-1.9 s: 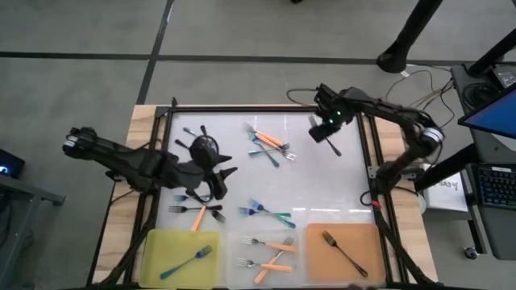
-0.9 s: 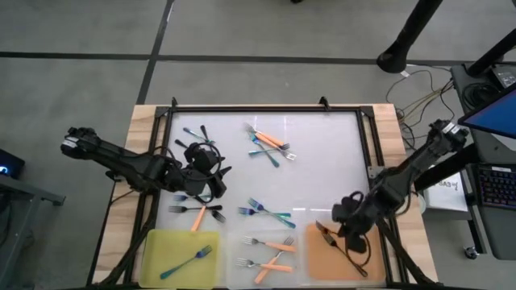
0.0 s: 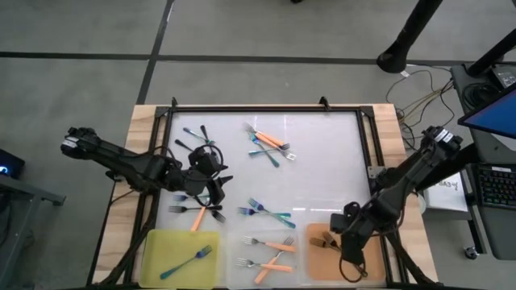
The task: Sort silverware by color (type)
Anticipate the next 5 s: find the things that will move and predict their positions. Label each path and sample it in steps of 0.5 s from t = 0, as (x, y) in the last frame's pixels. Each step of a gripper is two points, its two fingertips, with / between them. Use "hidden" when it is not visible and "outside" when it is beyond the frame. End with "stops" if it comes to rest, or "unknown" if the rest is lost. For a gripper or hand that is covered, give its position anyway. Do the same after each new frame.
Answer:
orange-handled fork: (264, 135) (264, 135) (264, 135) (264, 135) (264, 135) (264, 135) (264, 135) (264, 135) (264, 135) (264, 135) (257, 121)
robot's left gripper: (229, 168)/(233, 176) (232, 169)/(236, 177) (240, 171)/(243, 179) (241, 162)/(245, 169) stops
robot's right gripper: (341, 247)/(342, 240) (314, 203)/(316, 195) (292, 158)/(294, 152) (289, 142)/(292, 137) (276, 141)/(279, 136) (276, 143)/(278, 139) (277, 143)/(280, 139) (278, 144)/(281, 139) (277, 145)/(280, 140) (278, 143)/(279, 141) (272, 132)/(274, 130)

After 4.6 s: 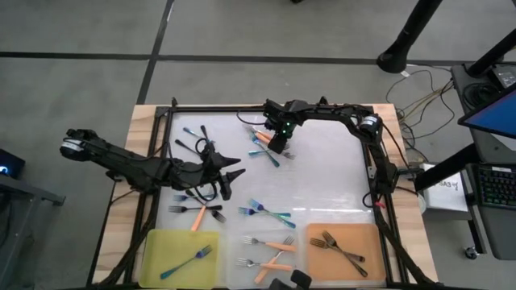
orange-handled fork: (264, 135) (255, 118) (245, 101) (240, 104) (236, 106) (231, 110) (230, 114) (229, 118) (229, 122) (233, 143) (240, 190)
robot's left gripper: (241, 161)/(245, 169) (240, 158)/(244, 166) (226, 139)/(233, 145) (230, 122)/(237, 127) (234, 112)/(241, 117) (233, 112)/(237, 115) (233, 113)/(237, 116) (235, 114)/(237, 115) (237, 117)/(237, 117) (252, 148)/(252, 149) (255, 213)/(255, 215)
robot's right gripper: (278, 143)/(279, 141) (271, 128)/(272, 126) (264, 114)/(265, 112) (255, 117)/(256, 114) (247, 121)/(248, 118) (247, 119)/(248, 116) (245, 121)/(246, 118) (244, 126)/(245, 123) (246, 129)/(249, 120) (278, 138)/(282, 127) (285, 142)/(291, 132)

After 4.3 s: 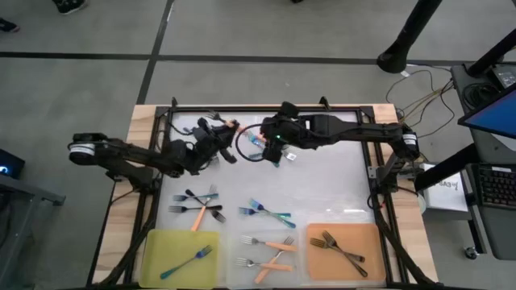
orange-handled fork: (230, 124) (237, 171) (244, 218) (250, 256) stops
orange-handled fork: (275, 147) (275, 147) (275, 147) (275, 147) (275, 147) (275, 147) (275, 147) (275, 147) (275, 145) (276, 142) (271, 133)
robot's left gripper: (238, 122)/(239, 123) (257, 191)/(257, 192) (251, 238)/(251, 240) (247, 249)/(246, 254) (248, 243)/(246, 253) (245, 217)/(245, 228) (233, 177)/(236, 187) (227, 170)/(232, 178) (225, 169)/(230, 177) (224, 167)/(230, 174) (218, 161)/(226, 166)
robot's right gripper: (265, 136)/(270, 124) (285, 141)/(290, 130) (285, 142)/(291, 133) (292, 145)/(298, 135) (292, 148)/(298, 138) (285, 151)/(290, 142) (279, 138)/(284, 131) (270, 142)/(274, 135) (265, 144)/(268, 137) (268, 141)/(268, 139) (260, 125)/(260, 124)

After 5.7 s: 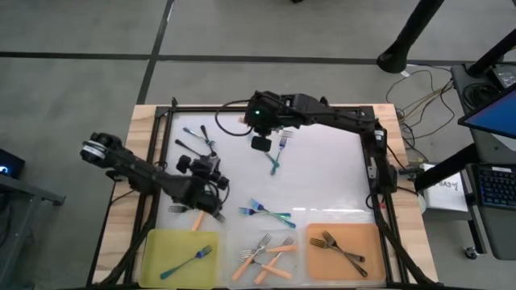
orange-handled fork: (265, 127) (285, 125) (281, 125) (270, 127) (260, 129) (260, 129) (260, 130) (258, 154) (254, 196) (255, 224) (261, 241)
robot's left gripper: (212, 155)/(220, 159) (243, 144)/(248, 150) (233, 125)/(237, 131) (232, 124)/(235, 129) (235, 122)/(239, 129) (243, 119)/(247, 124) (244, 121)/(245, 122) (246, 132)/(246, 134) (242, 192)/(241, 193) (250, 221)/(250, 223) (254, 235)/(255, 238)
robot's right gripper: (255, 125)/(256, 123) (274, 120)/(275, 118) (271, 120)/(272, 119) (252, 129)/(252, 127) (247, 127)/(248, 125) (247, 127)/(248, 125) (249, 124)/(249, 124) (274, 117)/(276, 113) (296, 116)/(300, 111) (296, 126)/(299, 122) (302, 135)/(304, 132)

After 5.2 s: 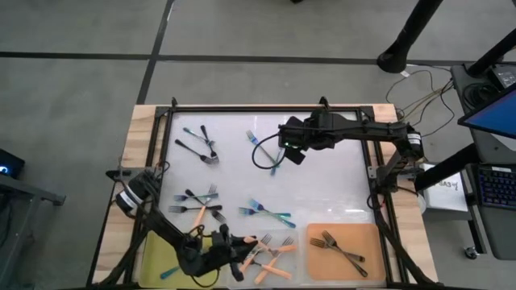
orange-handled fork: (264, 248) (262, 258) (259, 258) (256, 252) stops
robot's left gripper: (256, 239)/(257, 242) (256, 249)/(257, 252) (240, 229)/(247, 240) (227, 218)/(235, 229) (214, 194)/(221, 203) (209, 185)/(216, 193) stops
robot's right gripper: (301, 136)/(304, 133) (301, 136)/(304, 133) (301, 137)/(304, 133) (294, 147)/(295, 143) (283, 151)/(280, 148) (280, 159)/(277, 155) (277, 160)/(274, 157) (279, 158)/(276, 155) (278, 159)/(276, 157) (274, 154)/(274, 154) (274, 153)/(274, 153)

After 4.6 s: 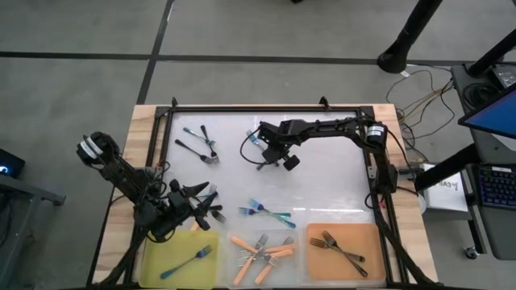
iridescent blue fork: (273, 156) (273, 156) (273, 156) (273, 155) (273, 151) (270, 149) (267, 148) (260, 143) (249, 135) (239, 129) (235, 128)
robot's left gripper: (209, 183)/(216, 192) (209, 183)/(216, 192) (209, 183)/(216, 192) (209, 183)/(216, 191) (210, 180)/(217, 188) (212, 178)/(219, 185) (218, 176)/(224, 184) (242, 169)/(246, 178) (232, 148)/(239, 156) (221, 130)/(227, 137) (215, 122)/(222, 130)
robot's right gripper: (274, 154)/(274, 154) (275, 154)/(274, 152) (275, 155)/(274, 152) (276, 154)/(276, 153) (274, 146)/(274, 146) (275, 133)/(275, 132) (282, 154)/(282, 154) (265, 140)/(265, 140) (249, 133)/(249, 133) (241, 127)/(241, 127) (239, 128)/(239, 128)

